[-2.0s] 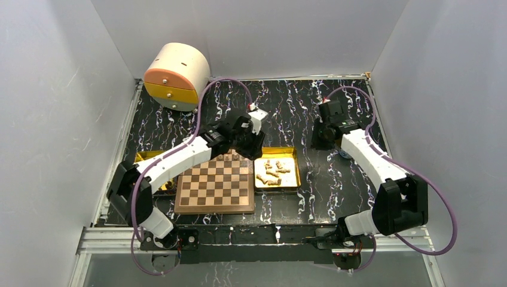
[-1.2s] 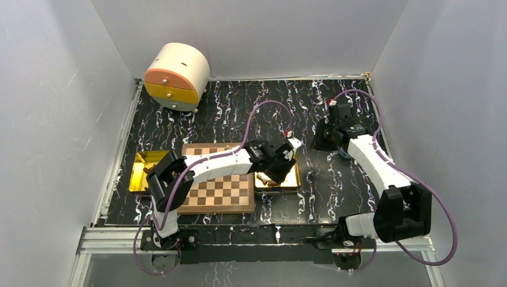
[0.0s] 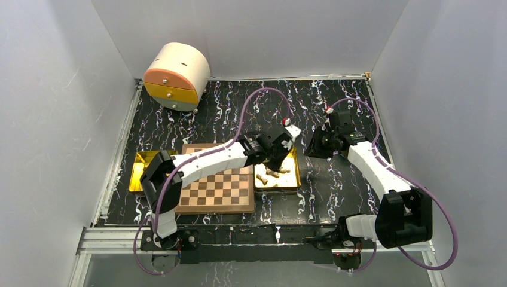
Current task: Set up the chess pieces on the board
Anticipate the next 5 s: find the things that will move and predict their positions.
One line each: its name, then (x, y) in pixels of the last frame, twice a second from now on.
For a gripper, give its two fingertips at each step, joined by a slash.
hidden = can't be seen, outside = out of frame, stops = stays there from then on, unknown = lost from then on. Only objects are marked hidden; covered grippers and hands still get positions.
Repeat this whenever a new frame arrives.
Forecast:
light wooden chess piece: (270, 170) (265, 161) (264, 153) hidden (236, 136) (213, 134) hidden hidden hidden hidden (204, 151)
robot's left gripper: (277, 164)/(279, 165) (269, 152)/(271, 153) (267, 146)/(269, 147) (270, 142)/(272, 143) (244, 136)/(247, 136) (209, 130)/(211, 130) (204, 143)/(206, 143) (205, 146)/(207, 146) (204, 148)/(206, 148) (202, 147)/(206, 148) (203, 143)/(212, 143)
robot's right gripper: (305, 153)/(308, 154) (288, 154)/(292, 155) (270, 152)/(275, 155) (268, 148)/(274, 152) (271, 156)/(278, 159) (271, 159)/(278, 161) (271, 160)/(278, 162) stops

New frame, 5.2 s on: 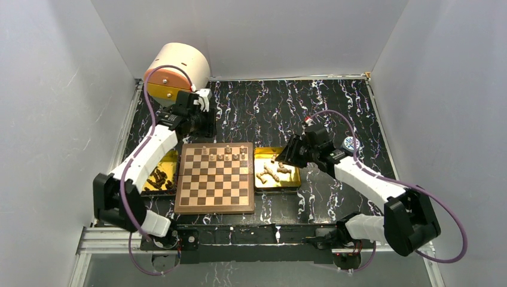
light wooden chess piece: (281, 164) (281, 164) (281, 164) (281, 164) (281, 165) (280, 165) hidden hidden (262, 147) hidden hidden
robot's left gripper: (206, 132)/(216, 133) (190, 141)/(210, 144) (188, 137)/(210, 140) (189, 137)/(209, 140) (189, 137)/(209, 140) (191, 137)/(210, 140) (191, 137)/(210, 140) (206, 138)/(222, 141) (234, 142)/(242, 141) (245, 146)/(251, 144) (249, 149)/(253, 148)
robot's right gripper: (276, 159)/(283, 161) (275, 150)/(282, 153) (271, 154)/(277, 156) (271, 156)/(276, 157) (269, 160)/(275, 160) (270, 159)/(275, 160) (271, 159)/(275, 159) (270, 159)/(274, 159) (259, 153)/(262, 151) (250, 155)/(252, 153) (247, 160)/(249, 157)

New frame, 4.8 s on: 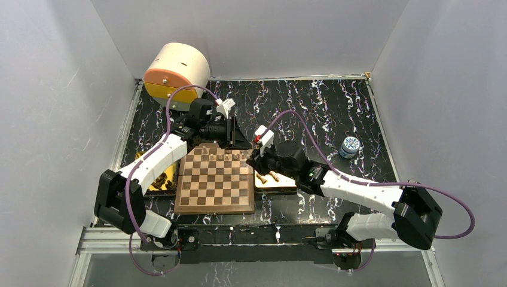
light wooden chess piece: hidden hidden hidden hidden hidden (214, 129) hidden hidden hidden hidden (196, 151)
robot's left gripper: (249, 148)/(252, 147) (247, 151)/(252, 150) (246, 153)/(251, 152) (248, 153)/(249, 153) (244, 145)/(245, 145) (206, 122)/(208, 122) (188, 136)/(190, 136) (191, 141)/(193, 141) (193, 145)/(195, 144) (194, 146)/(197, 145) (190, 147)/(199, 145)
robot's right gripper: (247, 160)/(249, 157) (247, 160)/(249, 158) (248, 161)/(250, 159) (248, 161)/(250, 158) (246, 168)/(259, 156) (249, 169)/(265, 154) (251, 169)/(267, 154) (254, 170)/(270, 156) stops

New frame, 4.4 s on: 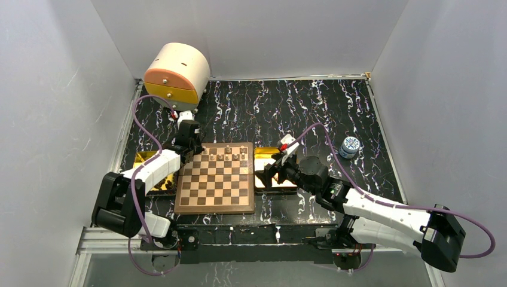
light wooden chess piece: hidden hidden hidden (284, 170) hidden hidden hidden (272, 163) (264, 155) (261, 151) (265, 154)
robot's left gripper: (194, 146)/(196, 146) (191, 148)/(199, 146) (186, 131)/(203, 127) (188, 132)/(210, 131) (187, 135)/(210, 135) (184, 135)/(207, 134) (184, 135)/(207, 135) (193, 135)/(215, 137) (224, 134)/(235, 134) (248, 144)/(257, 145) (260, 145)/(268, 145)
robot's right gripper: (255, 171)/(271, 156) (256, 169)/(272, 156) (261, 167)/(278, 157) (283, 165)/(292, 161) (281, 170)/(288, 165) (282, 173)/(288, 167) (284, 171)/(287, 169) (281, 167)/(283, 165) (264, 157)/(266, 155) (261, 153)/(262, 151) (268, 159)/(270, 157)

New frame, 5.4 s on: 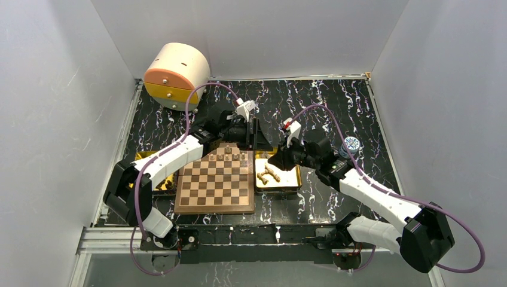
light wooden chess piece: (266, 155) hidden hidden hidden (246, 140) (208, 140) hidden hidden hidden hidden hidden
robot's left gripper: (265, 149)/(273, 149) (265, 151)/(272, 151) (265, 153)/(270, 153) (267, 152)/(269, 152) (258, 144)/(260, 144) (203, 126)/(206, 126) (183, 138)/(186, 137) (185, 146)/(188, 145) (187, 147)/(189, 147) stops

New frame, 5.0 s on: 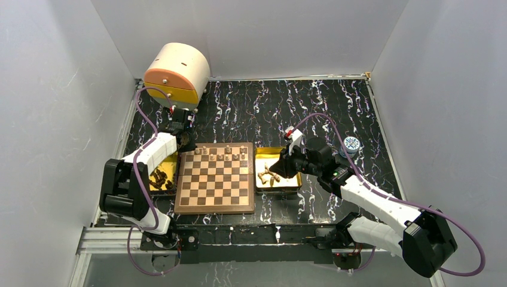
light wooden pawn: (268, 169) (263, 160) (259, 152) (254, 140) (252, 135) hidden hidden hidden hidden hidden (257, 137)
robot's left gripper: (187, 149)/(190, 149) (183, 140)/(192, 138) (206, 129)/(215, 128) (229, 136)/(235, 135) (246, 138)/(252, 138) (253, 135)/(255, 135) (255, 140)/(256, 140) (254, 146)/(255, 146) (251, 153)/(252, 154) (246, 147)/(252, 150) (248, 133)/(253, 134)
robot's right gripper: (270, 167)/(272, 165) (267, 167)/(269, 166) (259, 150)/(261, 151) (254, 132)/(255, 135) (252, 128)/(252, 130) (251, 128)/(252, 131) (255, 135)/(255, 136) (256, 141)/(258, 142) (255, 149)/(256, 149) (259, 145)/(259, 146) (260, 134)/(261, 136)

